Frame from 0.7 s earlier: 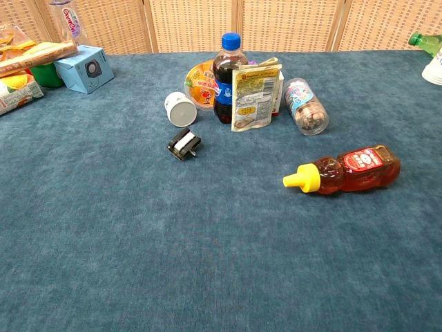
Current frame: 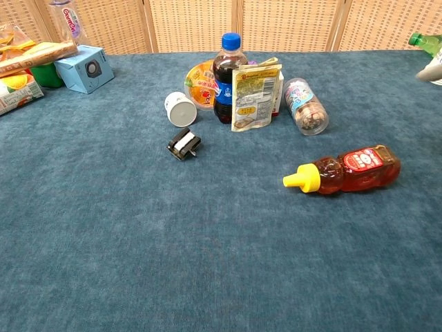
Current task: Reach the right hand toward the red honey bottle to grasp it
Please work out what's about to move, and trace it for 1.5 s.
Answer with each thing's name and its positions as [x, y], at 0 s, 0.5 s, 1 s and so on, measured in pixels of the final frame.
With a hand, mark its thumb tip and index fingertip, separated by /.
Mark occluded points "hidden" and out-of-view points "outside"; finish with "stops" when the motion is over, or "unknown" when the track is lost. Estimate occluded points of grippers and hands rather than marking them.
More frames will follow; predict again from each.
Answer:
red honey bottle with yellow cap: [348, 172] [348, 172] [348, 172] [354, 181]
robot hand: [441, 159]/[416, 76] [423, 199]/[357, 119] [391, 201]/[328, 130] [378, 207]/[336, 160]

